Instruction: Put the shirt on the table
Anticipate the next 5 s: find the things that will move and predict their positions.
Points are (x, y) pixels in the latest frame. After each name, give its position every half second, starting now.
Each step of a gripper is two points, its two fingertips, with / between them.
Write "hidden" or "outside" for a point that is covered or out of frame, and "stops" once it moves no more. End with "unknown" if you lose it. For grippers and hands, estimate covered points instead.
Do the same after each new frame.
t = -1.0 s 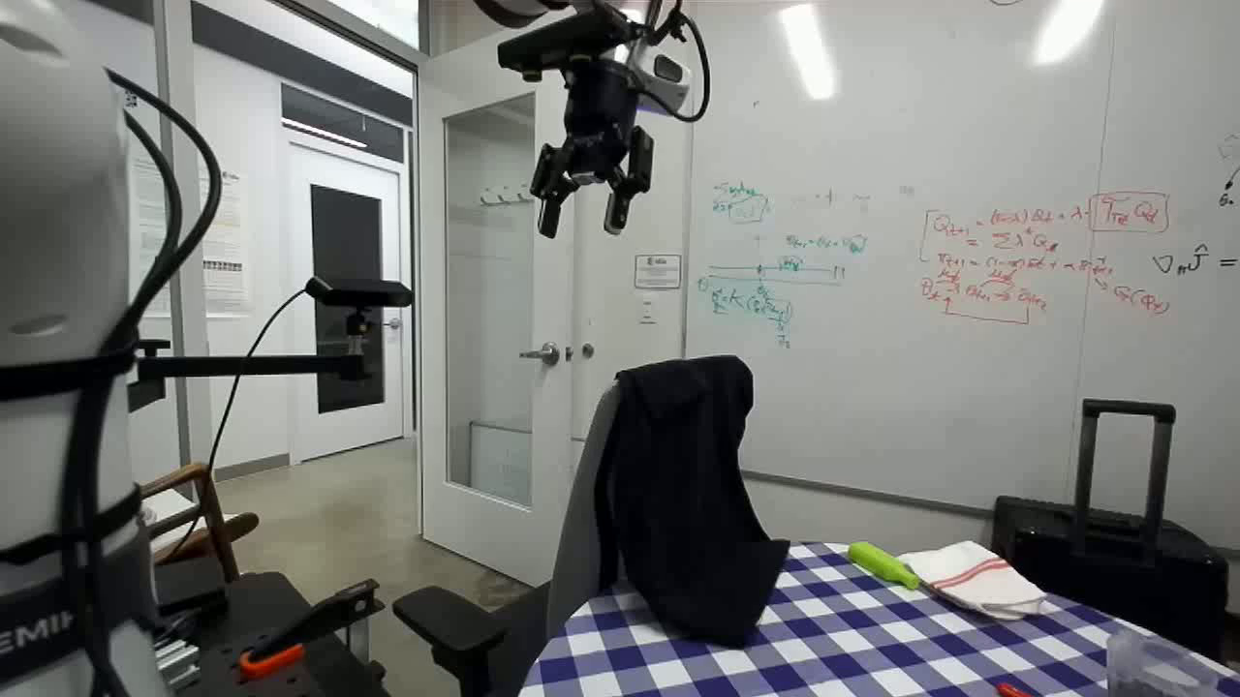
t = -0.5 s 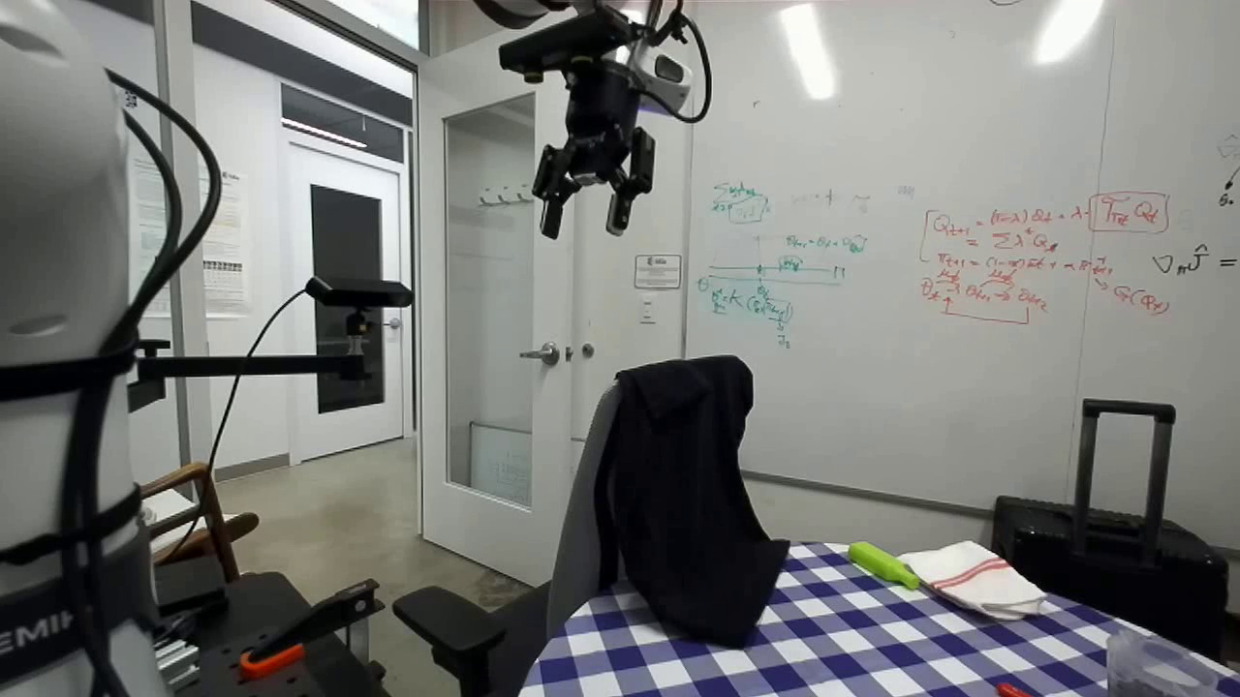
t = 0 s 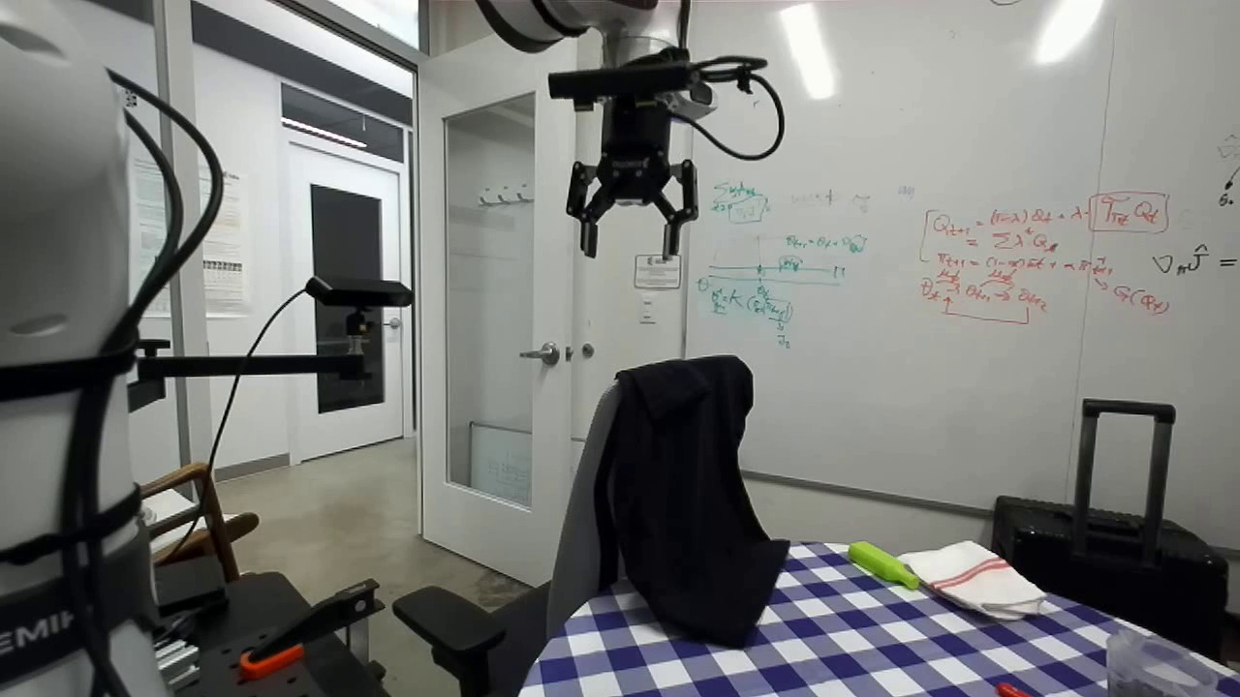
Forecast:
gripper: (668, 262)/(597, 261) (670, 317)/(601, 305) (692, 337)/(630, 324) (708, 337)/(652, 324) (721, 355)/(671, 345) (728, 361)/(680, 352) (740, 372)/(699, 372) (730, 380)/(700, 383) (721, 384)/(694, 387) (711, 399)/(699, 401) (707, 400)/(705, 400)

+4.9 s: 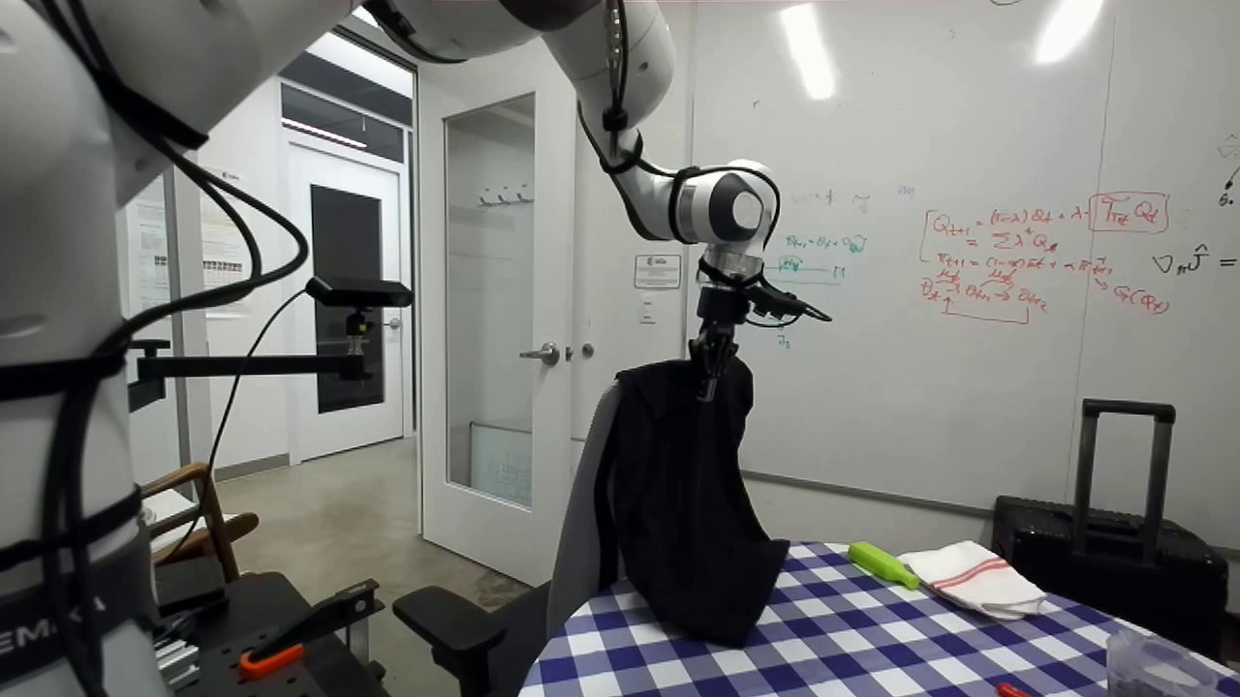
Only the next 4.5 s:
black shirt: (690, 500) (708, 489) (733, 460) (785, 421) (842, 427) (909, 492) (868, 654) stops
gripper: (706, 402)/(705, 402) (734, 362)/(733, 362) (794, 300)/(792, 300) (891, 241)/(888, 242) (965, 193)/(961, 193) (1017, 217)/(1011, 217) (1033, 209)/(972, 219) (999, 150)/(869, 176) (805, 308)/(723, 310) (799, 375)/(726, 370)

